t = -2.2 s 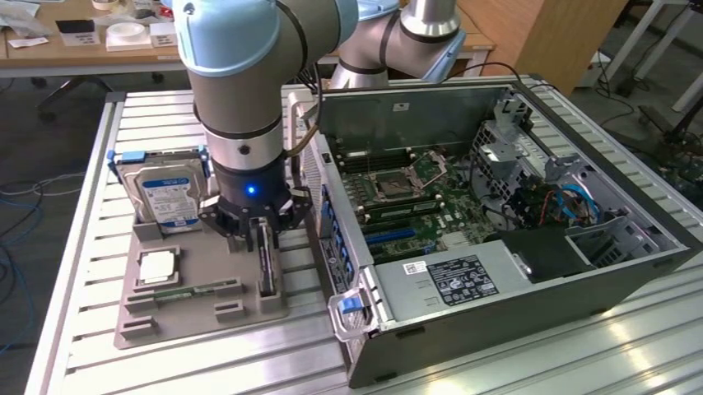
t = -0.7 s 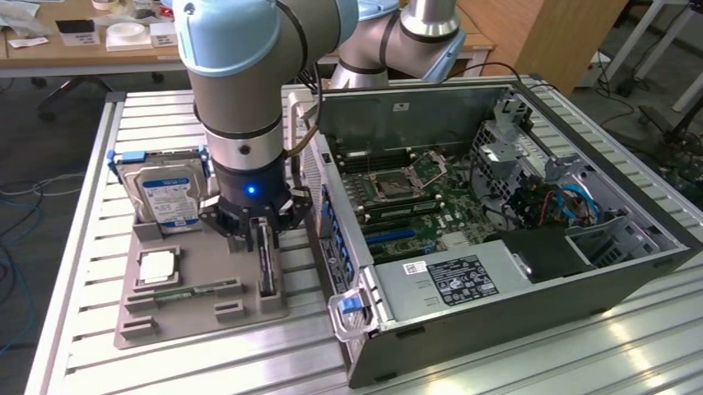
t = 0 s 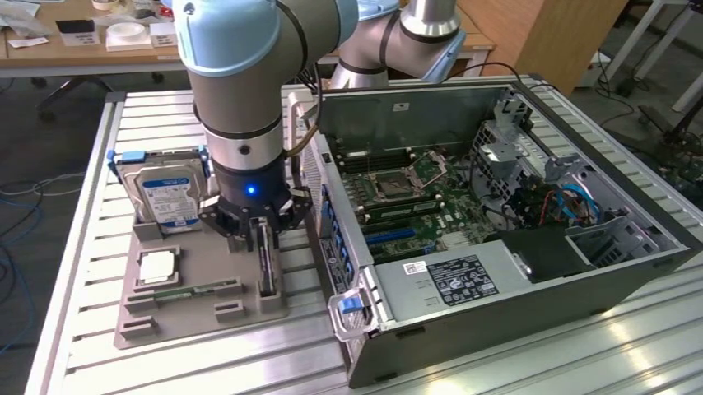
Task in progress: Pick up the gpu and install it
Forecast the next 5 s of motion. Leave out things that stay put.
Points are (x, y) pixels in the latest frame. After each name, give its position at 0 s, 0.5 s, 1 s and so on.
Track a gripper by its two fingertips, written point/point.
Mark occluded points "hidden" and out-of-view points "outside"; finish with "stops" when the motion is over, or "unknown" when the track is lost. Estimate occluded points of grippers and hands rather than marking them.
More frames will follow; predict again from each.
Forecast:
graphics card: (266, 258) (266, 258) (266, 258) (266, 258) (266, 258) (266, 256) (266, 253) (264, 247) (263, 243) (263, 240) (262, 236)
gripper: (275, 244)/(251, 247) (274, 244)/(252, 247) (269, 245)/(257, 247) (269, 245)/(257, 247) (269, 245)/(257, 247) (269, 244)/(257, 246) (269, 240)/(256, 241) (268, 232)/(255, 234) (267, 226)/(254, 227) stops

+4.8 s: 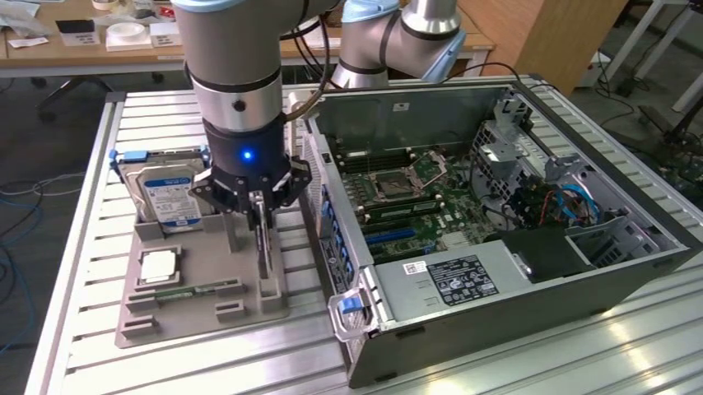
graphics card: (263, 238) (262, 233) (261, 224) (259, 213) (258, 198) (257, 183) (255, 171) (253, 161) (252, 154) (255, 151) (260, 151)
gripper: (267, 224)/(254, 226) (266, 219)/(253, 220) (265, 208)/(252, 210) (264, 196)/(250, 198) (263, 183)/(248, 185) (262, 169)/(246, 171) (260, 155)/(244, 157) (259, 145)/(243, 146) (259, 137)/(242, 138) stops

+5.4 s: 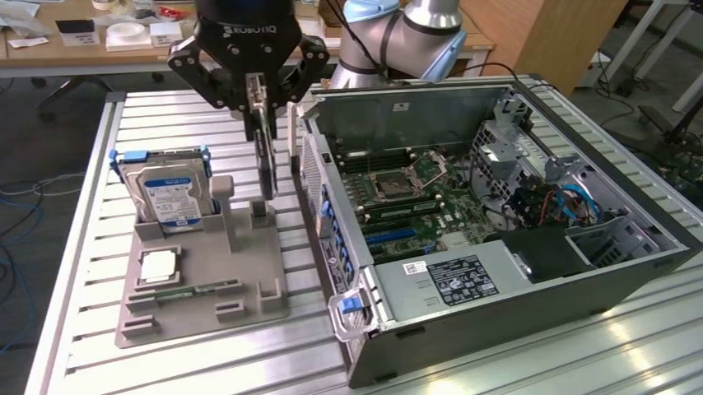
graphics card: (264, 150) (290, 148) (317, 146) (344, 144) (363, 142) (375, 141) (387, 140) (400, 139) (411, 138) (421, 137) (431, 135)
gripper: (270, 135)/(254, 137) (294, 133)/(278, 134) (337, 129)/(322, 130) (350, 127)/(336, 129) (363, 126)/(349, 127) (375, 125)/(361, 126) (386, 124)/(372, 125) (398, 123)/(384, 124) (409, 122)/(396, 123) (421, 121)/(408, 122) (432, 120)/(419, 121)

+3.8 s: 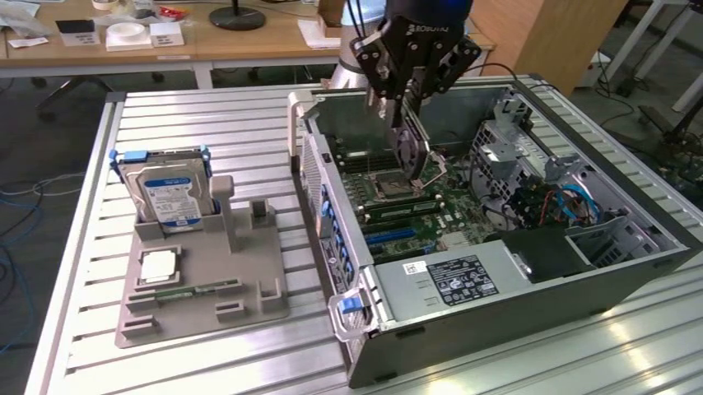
graphics card: (408, 138) (417, 137) (427, 136) (437, 135) (446, 134) (453, 133) (462, 131) (467, 130) (472, 129) (478, 129) (490, 127)
gripper: (405, 122)/(391, 123) (416, 121)/(403, 122) (428, 120)/(415, 121) (438, 119)/(425, 120) (447, 118)/(434, 119) (456, 117)/(444, 118) (465, 117)/(452, 118) (470, 116)/(458, 117) (472, 116)/(460, 117) (482, 115)/(470, 116) (495, 114)/(483, 115)

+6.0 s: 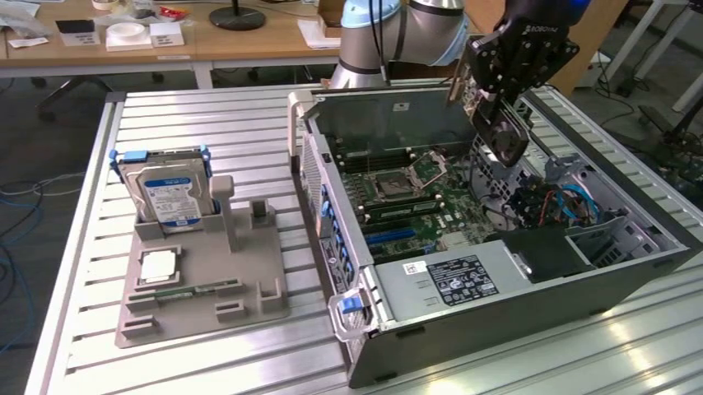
graphics card: (495, 126) (498, 126) (501, 125) (504, 125) (506, 124) (508, 124) (509, 123) (514, 122) stops
gripper: (498, 113)/(487, 114) (502, 113)/(491, 114) (505, 113)/(494, 114) (505, 113)/(494, 114) (508, 112)/(497, 114) (509, 112)/(498, 113) (510, 112)/(499, 113) (517, 112)/(506, 113) stops

